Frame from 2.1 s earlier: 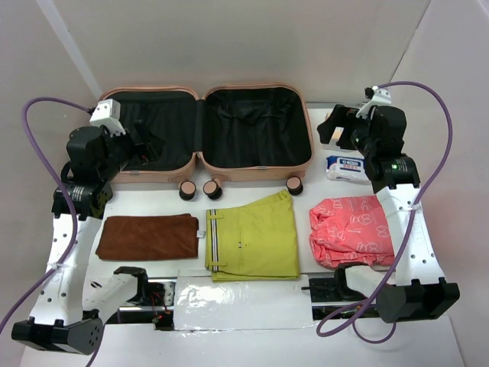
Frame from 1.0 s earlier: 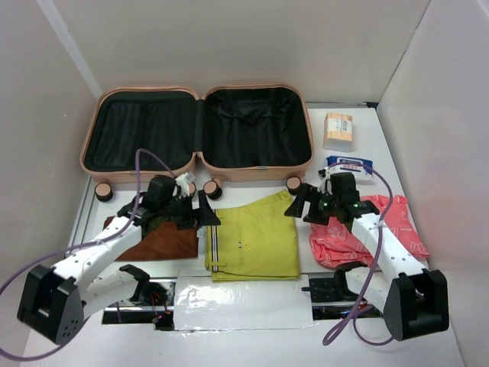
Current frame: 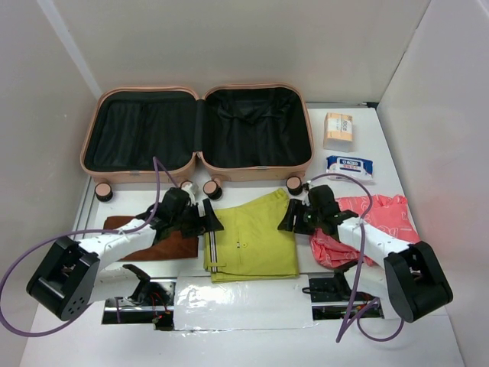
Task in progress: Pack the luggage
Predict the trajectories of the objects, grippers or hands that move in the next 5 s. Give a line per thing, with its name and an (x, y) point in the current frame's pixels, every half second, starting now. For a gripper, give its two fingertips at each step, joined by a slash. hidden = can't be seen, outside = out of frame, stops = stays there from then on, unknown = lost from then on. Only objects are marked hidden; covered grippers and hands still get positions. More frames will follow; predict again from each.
robot's left gripper: (204, 232)/(222, 227) (207, 231)/(227, 228) (209, 217)/(230, 214) (216, 225)/(236, 223) (215, 229)/(237, 225) (200, 240)/(220, 225) (222, 279)/(245, 268) (230, 265)/(250, 252) (214, 222)/(236, 217) (213, 229)/(234, 228) (239, 225)/(244, 225)
robot's right gripper: (278, 227)/(290, 230) (288, 230)/(290, 230) (295, 233)/(297, 234) (297, 232)/(299, 233) (296, 233)/(298, 234) (290, 234)/(292, 235) (291, 231)/(292, 233) (290, 236)/(292, 237) (293, 237)/(295, 238) (294, 231)/(296, 232) (295, 232)/(297, 232)

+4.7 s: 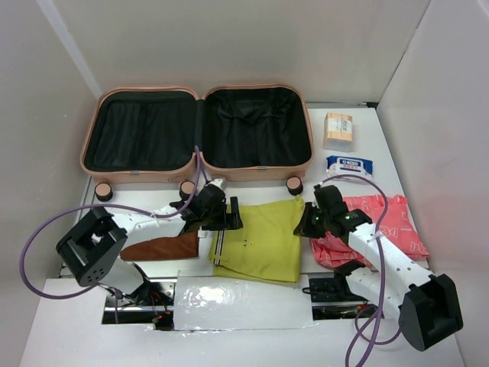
yellow-green folded shorts: (257, 242) (263, 240) (264, 220) (247, 151) (241, 123) stops
robot's left gripper: (221, 227)/(242, 226) (243, 224)/(246, 224) (237, 220)/(242, 220) (215, 142)/(220, 141) (214, 112)/(218, 111) (218, 115)/(223, 113) (211, 104)/(228, 97) (186, 68)/(204, 61) (264, 151)/(283, 154) (294, 224)/(313, 228) (310, 231)/(329, 232)
robot's right gripper: (295, 232)/(296, 233) (294, 231)/(296, 231) (284, 186)/(285, 186) (270, 124)/(272, 124) (264, 103)/(265, 103) (270, 113)/(271, 113) (270, 121)/(276, 121) (277, 97)/(297, 99) (334, 114)/(360, 122) (342, 144)/(367, 156) (336, 149)/(361, 161)

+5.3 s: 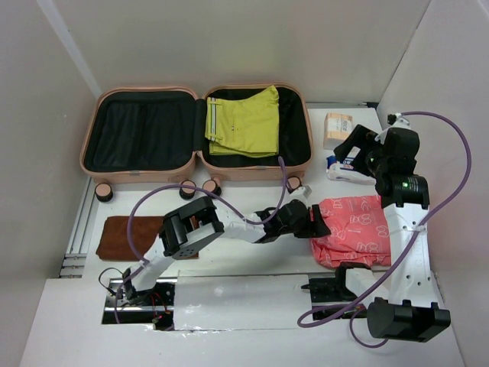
pink patterned garment: (364, 232) (314, 230) (278, 236) (252, 228) (246, 228) (242, 224) (238, 193) (240, 114) (252, 108) (253, 113) (254, 115)
robot's left gripper: (315, 232)/(329, 231) (278, 224)/(279, 224) (240, 225)/(240, 226) (212, 215)/(213, 215) (208, 223)/(209, 223) (208, 221)/(209, 221) (205, 181)/(206, 181) (207, 99)/(208, 98) (221, 100)/(222, 100) (222, 109)/(223, 109) (199, 102)/(215, 93)
robot's right gripper: (336, 149)/(361, 161) (325, 156)/(350, 162) (284, 186)/(300, 179) (281, 200)/(302, 201) (272, 222)/(291, 225) (275, 225)/(275, 225) (269, 190)/(269, 190) (274, 115)/(274, 115) (287, 100)/(287, 100) (286, 110)/(286, 110) (285, 105)/(304, 106)

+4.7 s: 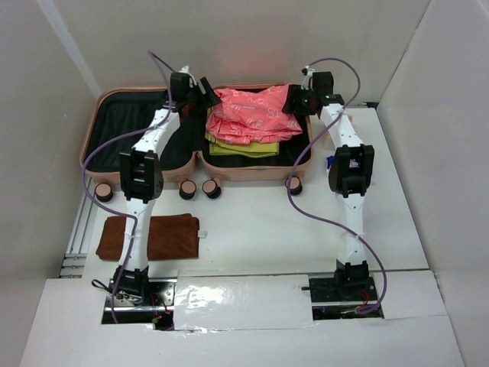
brown folded towel: (149, 237) (149, 237) (149, 237) (149, 237) (149, 237) (149, 237) (149, 237) (149, 237) (169, 235) (221, 230) (238, 227)
robot's left gripper: (205, 108)/(220, 100) (204, 81)/(222, 75) (234, 104)/(251, 98) (226, 105)/(243, 98) (162, 88)/(184, 79) (109, 184)/(130, 165) (107, 200)/(129, 181) (110, 203)/(132, 184) (122, 205)/(145, 189) (167, 214)/(189, 204) (181, 222)/(203, 215)
robot's right gripper: (283, 110)/(298, 111) (290, 88)/(302, 87) (274, 113)/(282, 113) (274, 100)/(290, 99) (256, 95)/(277, 88) (218, 202)/(239, 202) (198, 235)/(220, 233) (183, 232)/(198, 231) (215, 229)/(215, 229) (264, 227)/(264, 227) (277, 223)/(277, 223)

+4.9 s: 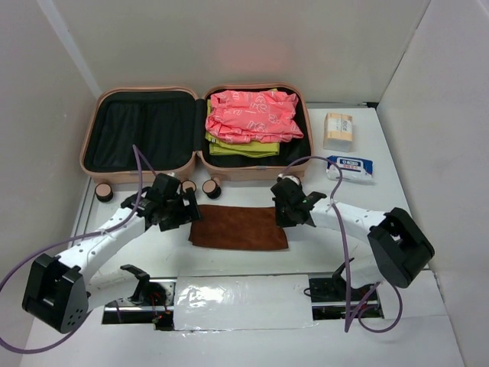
brown folded towel: (238, 227) (239, 226) (239, 225) (242, 183) (249, 112) (251, 103) stops
robot's left gripper: (179, 225)/(201, 217) (185, 226)/(205, 221) (203, 221)/(203, 221) (206, 202)/(206, 202) (209, 87)/(209, 87) (215, 106)/(215, 106) (208, 97)/(222, 86) (193, 64)/(214, 60) (245, 136)/(265, 142) (264, 146)/(281, 156) (266, 153)/(281, 166)
robot's right gripper: (279, 223)/(279, 223) (277, 223)/(277, 223) (277, 223)/(277, 223) (275, 176)/(275, 176) (295, 96)/(295, 96) (285, 110)/(285, 110) (280, 96)/(299, 99) (367, 65)/(391, 77) (356, 161)/(375, 177) (362, 162)/(379, 177) (357, 163)/(374, 176)

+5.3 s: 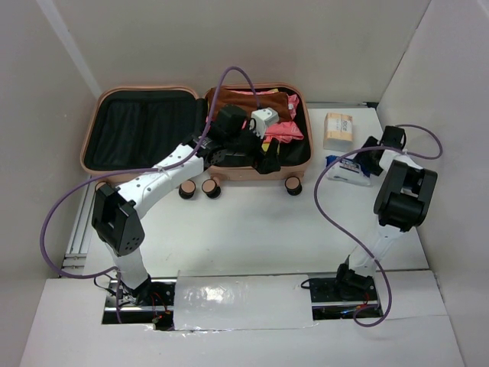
blue and white wipes pack: (348, 171) (327, 187) (301, 208) (273, 223) (270, 226) (273, 226) (277, 221) (277, 208) (263, 153) (251, 154) (233, 158)
robot's left gripper: (265, 154)/(280, 168) (260, 162)/(275, 175) (257, 188)/(274, 197) (253, 208)/(271, 214) (254, 222)/(269, 226) (263, 224)/(268, 225) (263, 226)/(266, 227) (245, 224)/(258, 229) (189, 173)/(207, 174) (175, 178)/(192, 176) (173, 177)/(190, 175)
robot's right gripper: (354, 162)/(367, 170) (336, 181)/(348, 190) (308, 197)/(323, 202) (284, 216)/(300, 219) (277, 213)/(294, 217) (270, 220)/(290, 224) (266, 213)/(274, 214) (269, 211)/(276, 211) (253, 147)/(258, 142) (241, 152)/(245, 147) (222, 168)/(226, 156)

